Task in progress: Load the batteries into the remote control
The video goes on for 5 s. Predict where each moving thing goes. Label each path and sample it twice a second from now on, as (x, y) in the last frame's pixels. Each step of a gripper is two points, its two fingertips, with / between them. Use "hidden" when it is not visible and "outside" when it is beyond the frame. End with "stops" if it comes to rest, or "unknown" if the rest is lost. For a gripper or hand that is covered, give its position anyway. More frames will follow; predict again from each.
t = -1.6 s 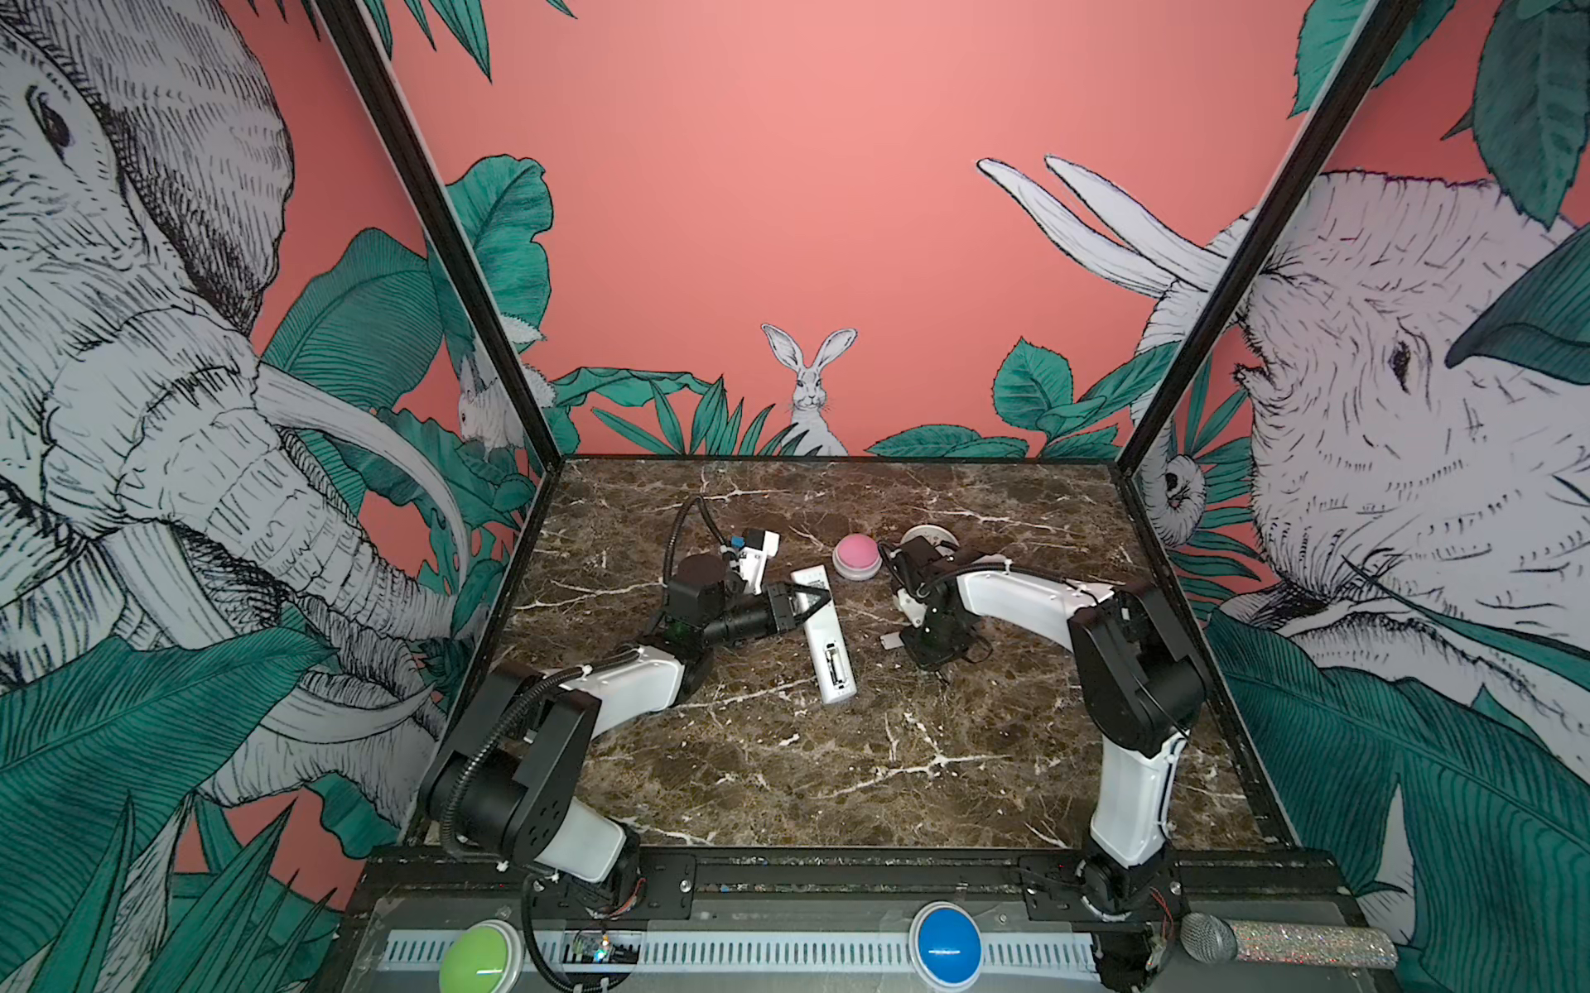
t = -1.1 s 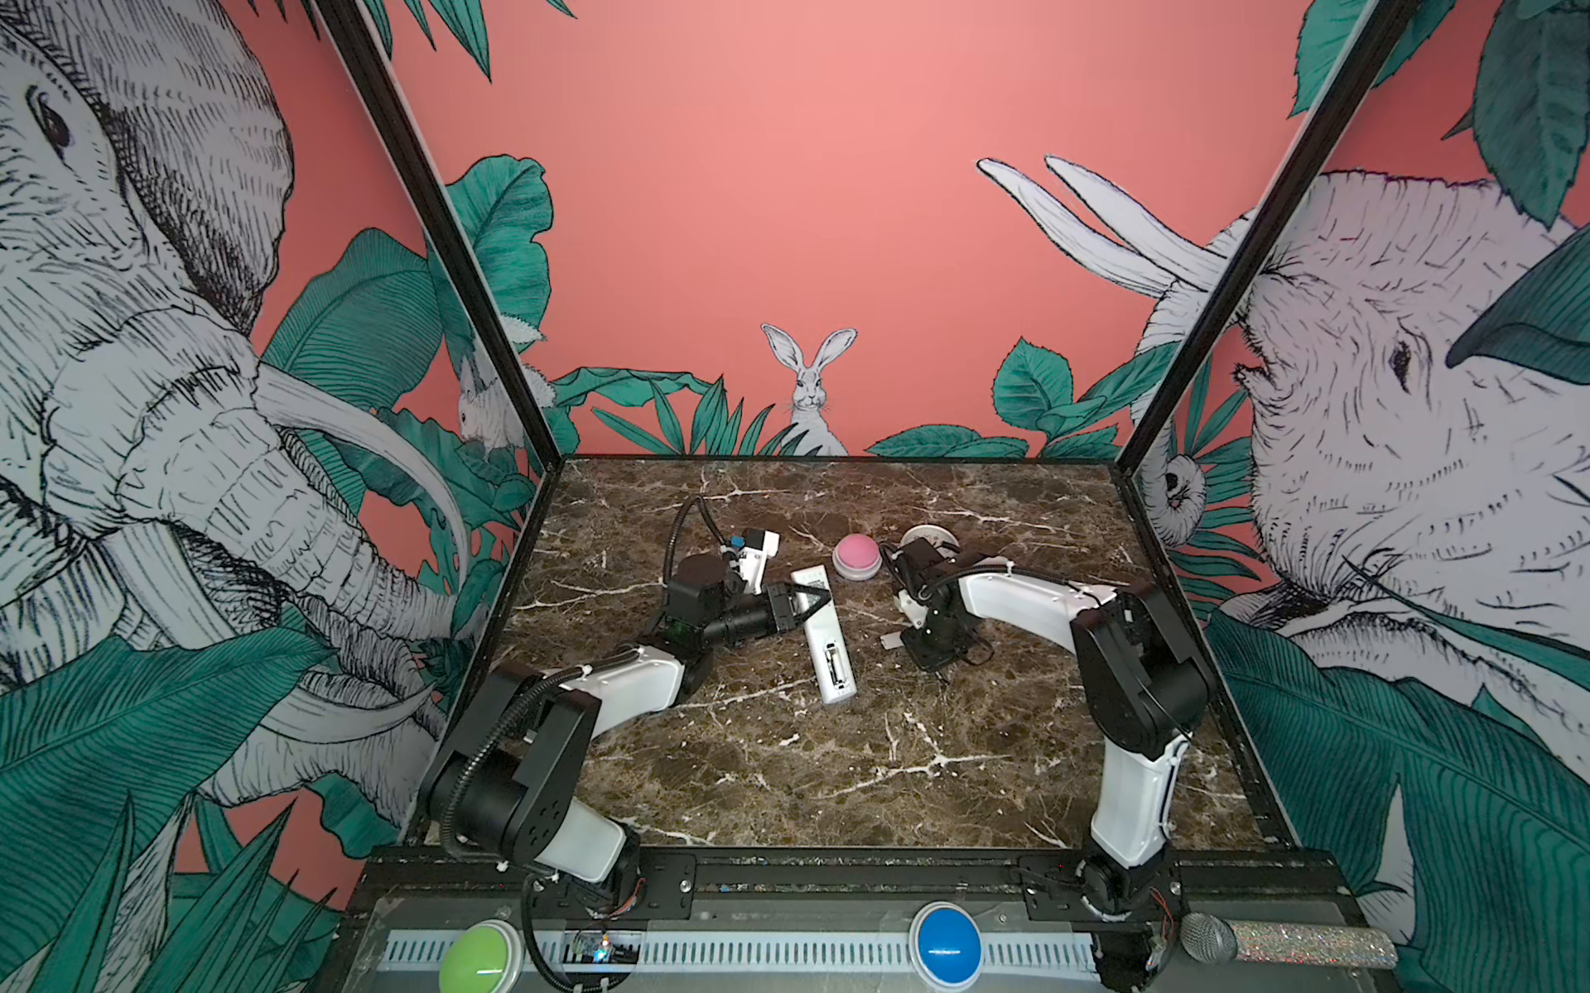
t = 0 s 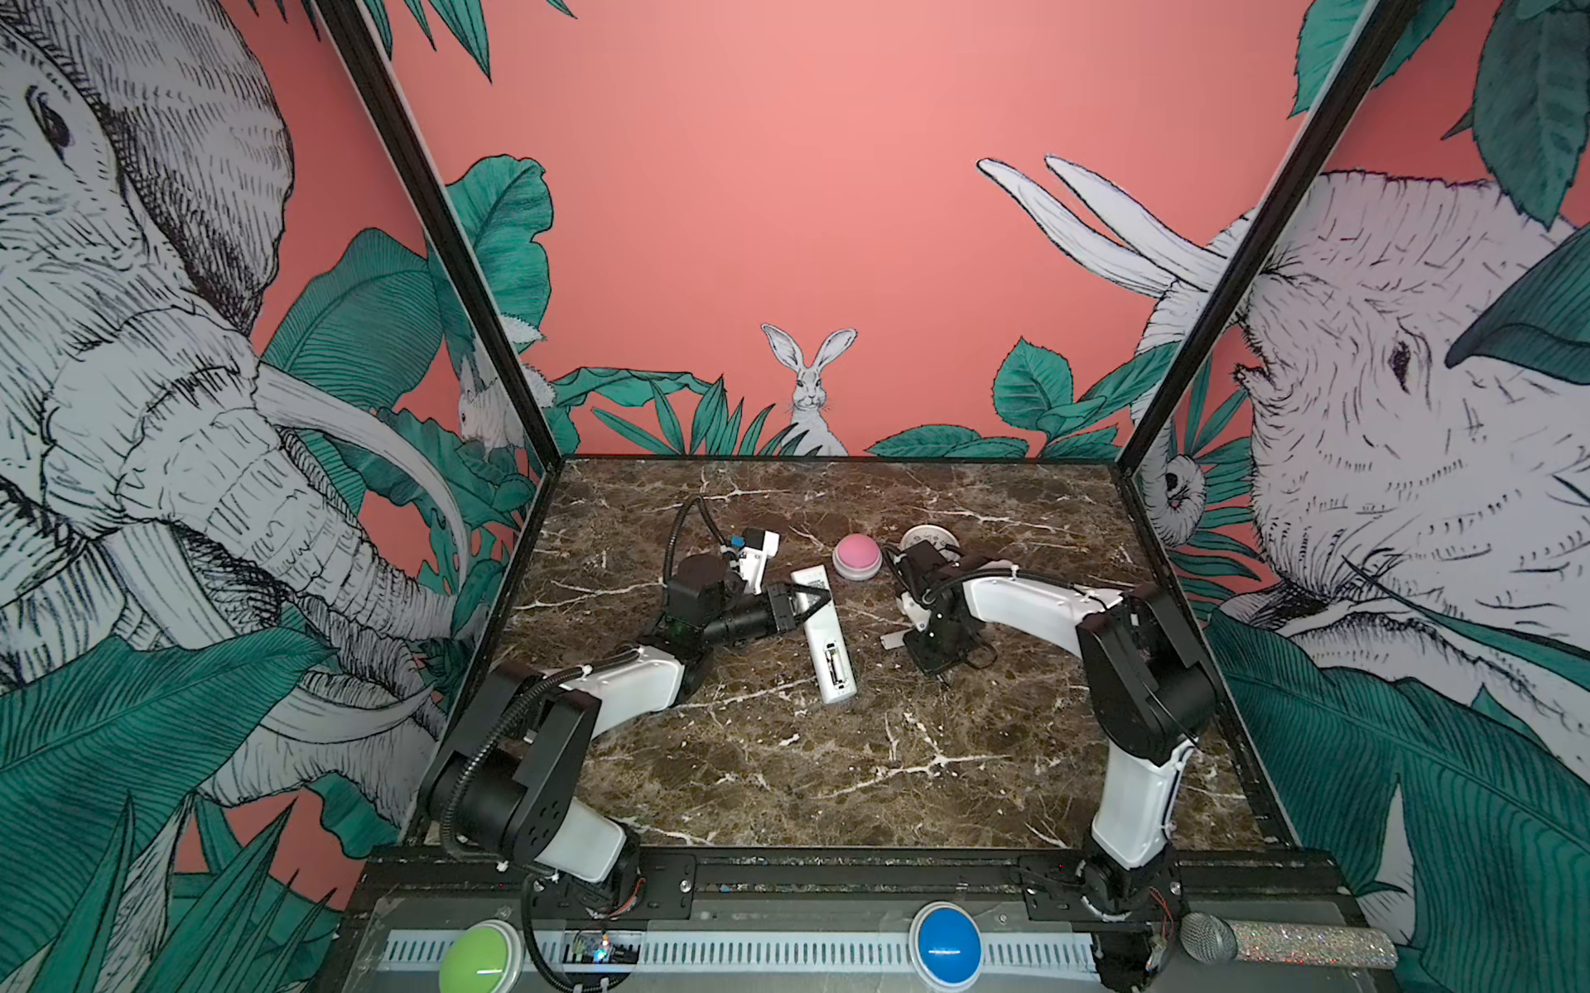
white remote control: (822, 633) (822, 633) (815, 645) (811, 643) (803, 643) (798, 644) stops
robot's left gripper: (824, 598)/(828, 596) (824, 598)/(828, 596) (816, 609)/(821, 607) (811, 610)/(817, 608) (803, 605)/(808, 604) stops
robot's right gripper: (932, 668)/(935, 667) (921, 675)/(923, 673) (908, 680)/(910, 678) (904, 693)/(907, 690) (899, 698)/(909, 685) (892, 650)/(923, 638) (902, 649)/(935, 667) (901, 664)/(932, 691) stops

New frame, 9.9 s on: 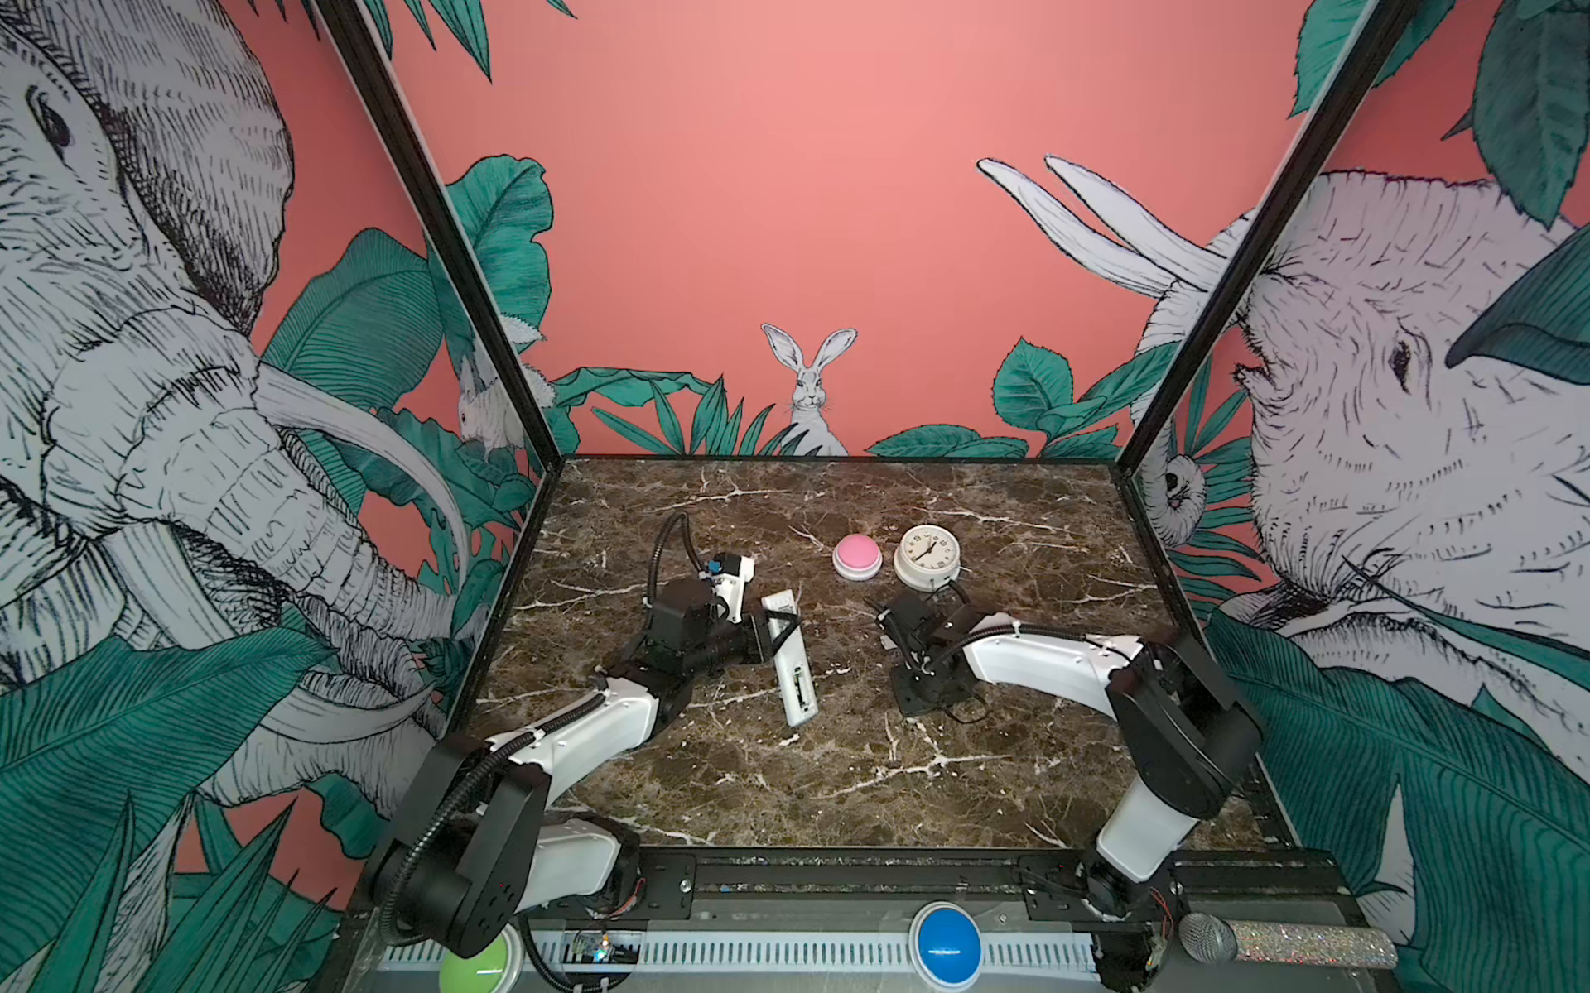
white remote control: (790, 658) (795, 650) (802, 645) (808, 642) stops
robot's right gripper: (915, 705)/(919, 704) (915, 702)/(918, 701) (900, 685)/(903, 684) (853, 672)/(856, 671) (843, 682)/(845, 681) (838, 683)/(841, 682) (839, 682)/(842, 680) (837, 679)/(840, 678) (837, 677)/(840, 676) (836, 677)/(843, 673) (828, 674)/(850, 664)

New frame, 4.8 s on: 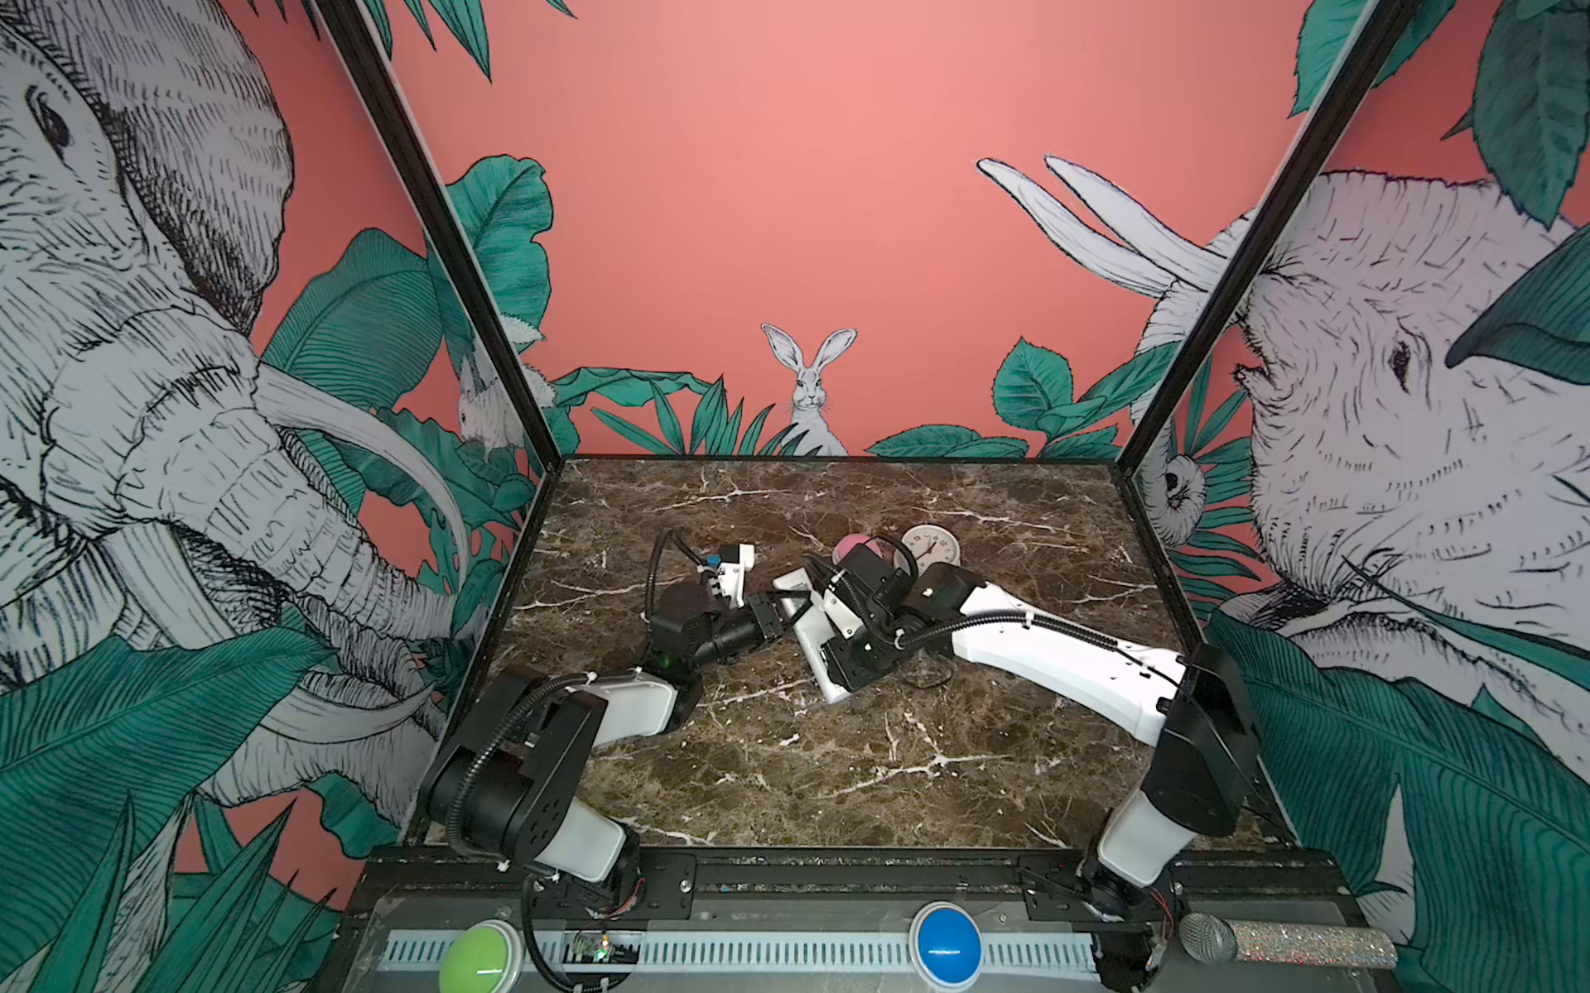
robot's right gripper: (831, 676)/(846, 670) (829, 670)/(853, 657) (845, 690)/(864, 658) (862, 702)/(871, 656) (856, 697)/(857, 664) (851, 697)/(850, 671) (851, 701)/(849, 681) (849, 698)/(848, 683) stops

